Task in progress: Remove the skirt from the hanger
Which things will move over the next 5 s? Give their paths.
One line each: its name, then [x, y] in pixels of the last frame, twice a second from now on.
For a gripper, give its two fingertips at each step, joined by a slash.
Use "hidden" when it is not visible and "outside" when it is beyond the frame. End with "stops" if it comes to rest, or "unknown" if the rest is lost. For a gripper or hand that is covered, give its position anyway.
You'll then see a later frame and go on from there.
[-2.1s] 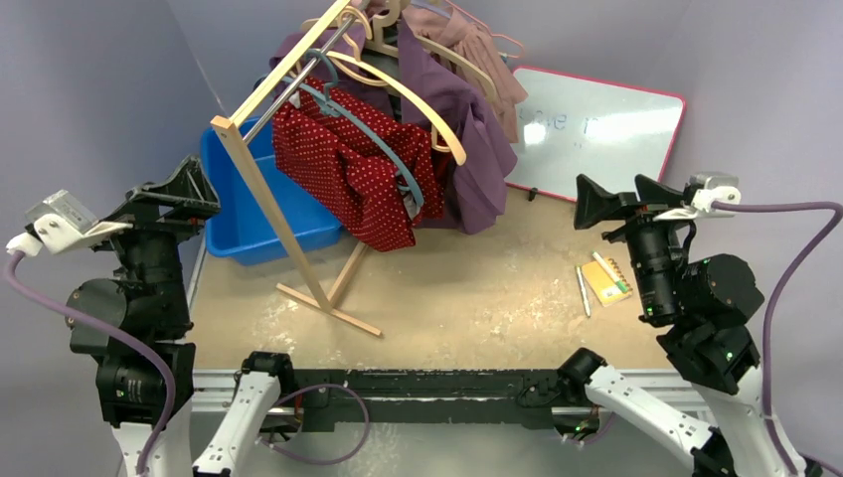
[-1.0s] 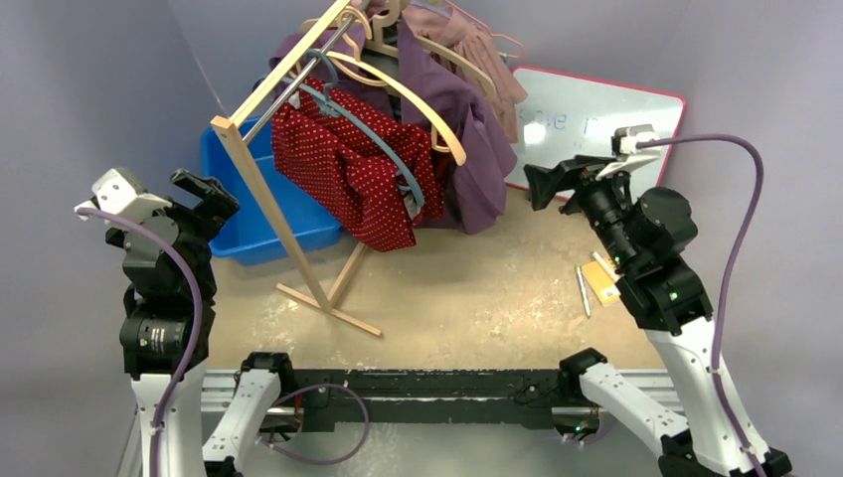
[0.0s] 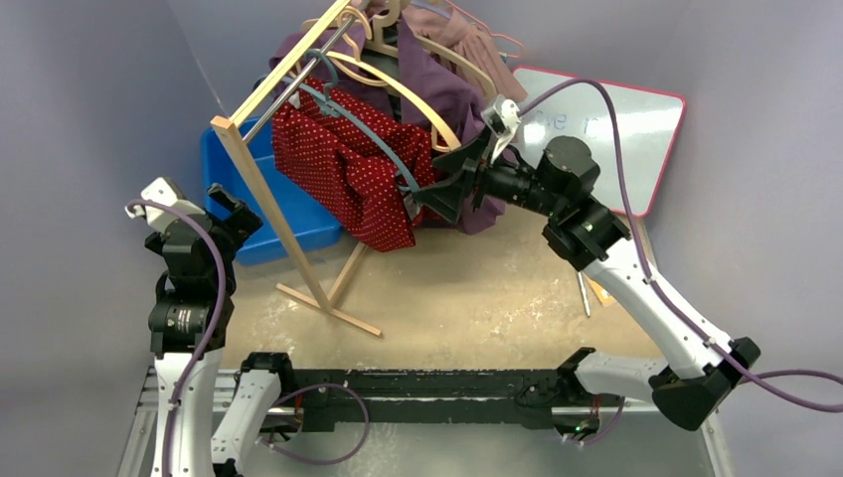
red polka-dot skirt: [348, 173] [348, 173] [345, 177] [340, 175] [334, 170] [327, 165] [310, 157] [325, 160] [345, 165] [351, 166] [359, 165]
grey-blue plastic hanger: [352, 128] [352, 128] [353, 125] [346, 122] [338, 119] [332, 111] [326, 102] [341, 110] [359, 119] [370, 119] [378, 114]
robot's left gripper: [203, 232]/[242, 201] [205, 231]/[246, 201] [205, 232]/[246, 202] [205, 231]/[245, 202] [206, 233]/[246, 204] [206, 235]/[247, 206] [213, 237]/[255, 208] [243, 217]/[280, 191] [292, 189]/[313, 166] [322, 167]/[322, 154] [322, 179]/[327, 163]
robot's right gripper: [413, 190]/[431, 161] [374, 147]/[398, 126] [367, 142]/[384, 128] [379, 149]/[389, 140] [371, 142]/[373, 139] [365, 139]/[368, 137] [362, 154]/[364, 152] [376, 159]/[379, 157] [403, 172]/[406, 170] [411, 171]/[414, 169] [409, 162]/[412, 160]

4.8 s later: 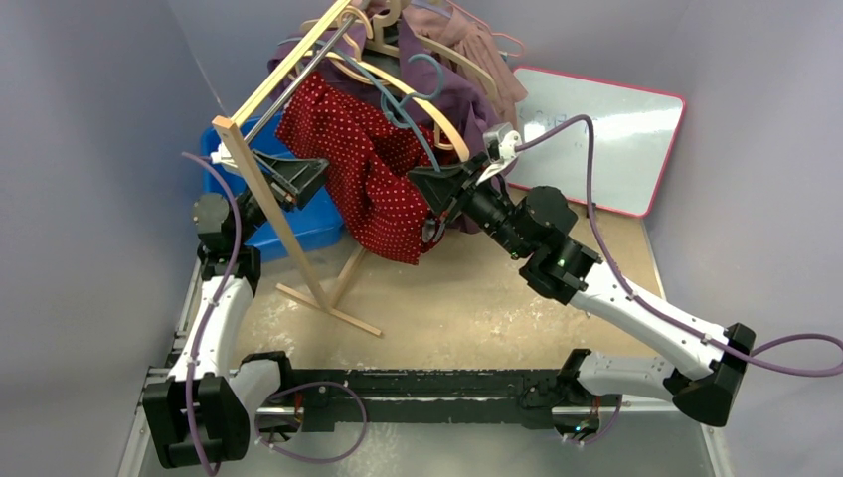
red polka-dot skirt: [356, 167] [365, 159] [358, 168] [376, 196] [390, 201] [388, 207] [386, 212] [384, 216] [378, 216] [353, 216] [334, 209]
grey-blue plastic hanger: [377, 119] [381, 105] [365, 118] [379, 150] [387, 160] [387, 161] [387, 163] [388, 163] [390, 163] [395, 186] [399, 191]
robot's left gripper: [324, 174]/[326, 160] [319, 174]/[324, 158] [293, 160]/[309, 138] [289, 165]/[315, 154] [310, 161]/[327, 159] [314, 171]/[333, 170] [320, 174]/[332, 172] [324, 174]/[327, 173] [313, 174]/[314, 173] [287, 162]/[288, 162] [268, 156]/[269, 155]
robot's right gripper: [410, 169]/[413, 167] [403, 151]/[406, 149] [393, 170]/[395, 167] [424, 185]/[426, 182] [423, 199]/[424, 196] [421, 193]/[423, 190] [421, 192]/[423, 189] [423, 190]/[425, 188] [430, 188]/[432, 186] [439, 207]/[442, 206] [449, 212]/[451, 211]

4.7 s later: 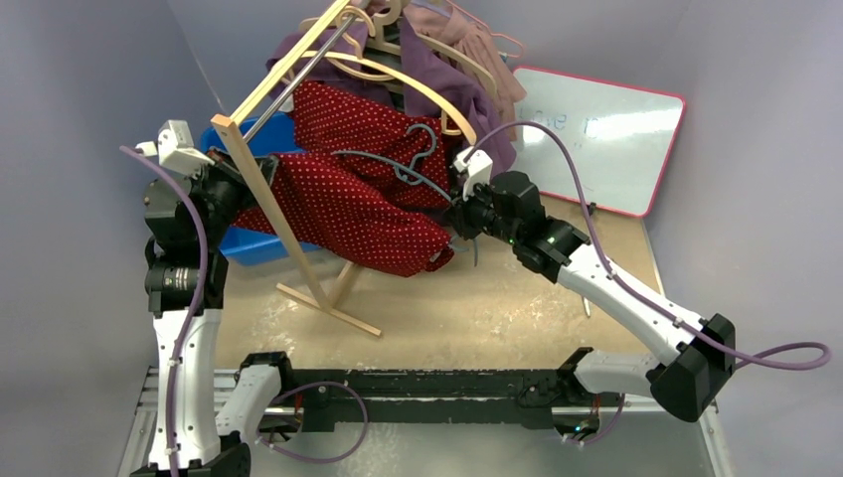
red polka-dot skirt: [342, 212] [326, 207] [275, 216] [201, 237] [211, 239] [257, 200] [238, 139] [246, 121] [258, 147] [274, 206] [274, 211]
grey-blue plastic hanger: [398, 190] [401, 192] [401, 193] [401, 194] [399, 198] [401, 208] [403, 208] [403, 207] [404, 207] [406, 206] [409, 195]
robot's left gripper: [272, 156]/[273, 156] [257, 161]/[259, 160] [172, 156]/[174, 154] [117, 156]/[119, 154] [193, 144]/[194, 142] [211, 113]/[213, 112] [155, 46]/[157, 44] [207, 29]/[209, 27] [232, 54]/[234, 52] [250, 164]/[252, 163] [230, 190]/[256, 169]
robot's right gripper: [444, 213]/[446, 211] [452, 213]/[454, 212] [449, 222]/[451, 221] [452, 225]/[454, 224] [453, 224]/[454, 223] [458, 236]/[459, 235] [463, 236]/[464, 235] [463, 235]/[464, 233] [462, 235]/[463, 234] [467, 234]/[468, 233] [470, 229]/[472, 227]

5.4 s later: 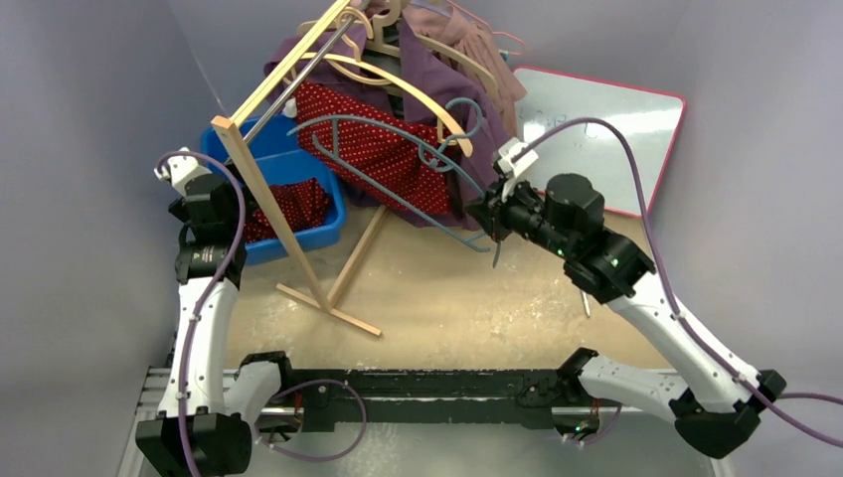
grey-blue plastic hanger: [402, 170] [369, 129] [331, 103] [305, 95] [311, 110] [335, 128] [353, 132] [348, 136] [356, 133] [355, 129] [346, 133]
robot's left gripper: [217, 209]/[252, 183] [229, 208]/[264, 184] [234, 206]/[269, 183] [236, 205]/[271, 182] [238, 205]/[272, 182] [241, 206]/[275, 183] [244, 208]/[278, 186] stops
robot's right gripper: [465, 204]/[466, 202] [426, 167]/[428, 165] [394, 139]/[396, 138] [368, 133]/[369, 131] [361, 139]/[365, 135] [386, 176]/[416, 152] [437, 210]/[471, 181] [452, 167]/[490, 147] [437, 128]/[470, 107] [414, 105]/[441, 82] [406, 125]/[422, 106]

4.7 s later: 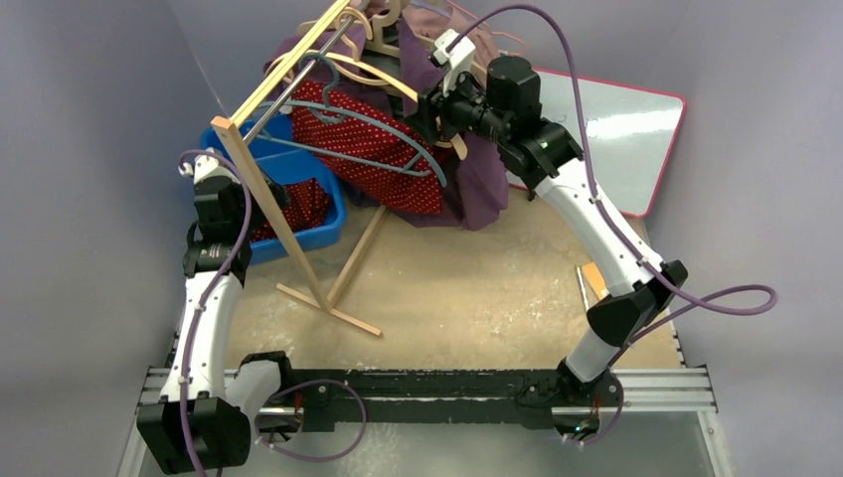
red polka-dot skirt: [367, 148] [365, 148] [357, 148] [346, 149] [346, 144] [346, 138] [346, 138] [345, 138] [328, 134] [320, 121] [347, 148]
light wooden hanger: [377, 84] [373, 83] [365, 84] [353, 79] [351, 74] [349, 69] [347, 67] [345, 66] [335, 58] [330, 47] [347, 82]
robot's right gripper: [405, 117]/[423, 99] [405, 130]/[418, 113] [402, 132]/[406, 126] [393, 126]/[397, 121] [378, 116]/[383, 112] [383, 111]/[387, 108] [386, 109]/[391, 106] [380, 105]/[385, 103] [379, 104]/[383, 103] [372, 95]/[377, 91] [380, 130]/[385, 127]

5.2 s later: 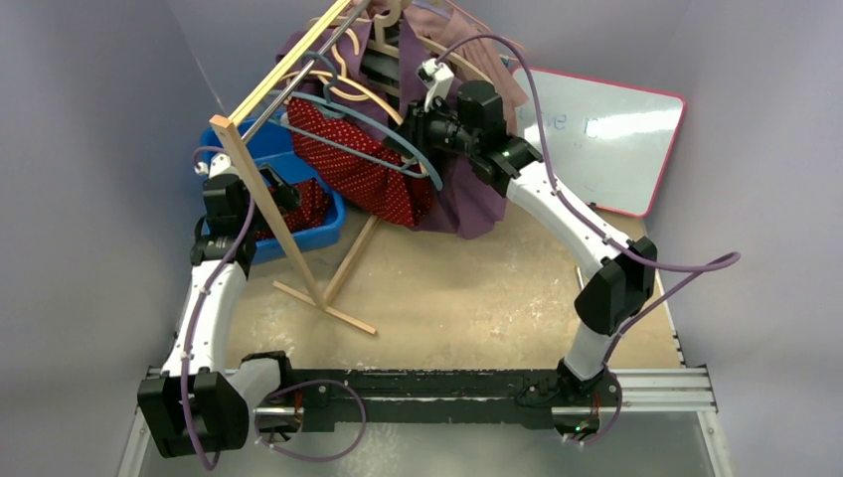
grey-blue plastic hanger: [353, 127] [348, 129] [350, 132] [349, 135] [352, 138] [352, 142] [348, 144] [346, 147] [345, 149] stops
red polka-dot skirt: [361, 162] [354, 161] [356, 163] [359, 177] [361, 199] [353, 205] [354, 219] [352, 223] [350, 223] [346, 224] [340, 226]
light wooden hanger: [356, 100] [356, 97] [362, 96] [371, 109] [371, 137] [357, 151] [349, 196] [348, 210] [349, 211] [357, 208] [368, 203]
robot's left gripper: [266, 211]/[297, 190] [317, 194]/[331, 175] [348, 169]/[350, 160] [340, 177]/[341, 176] [336, 206]/[337, 205] [334, 214]/[335, 213] [334, 218]/[335, 217] [334, 218]/[335, 217] [334, 219]/[335, 218] [334, 219]/[335, 218] [314, 221]/[315, 221]
robot's right gripper: [385, 139]/[390, 136] [389, 140]/[393, 137] [393, 147]/[397, 145] [401, 149]/[406, 146] [399, 178]/[404, 176] [381, 187]/[385, 185] [369, 185]/[375, 181] [354, 224]/[365, 212] [360, 236]/[368, 227] [365, 238]/[369, 234] [377, 224]/[378, 223]

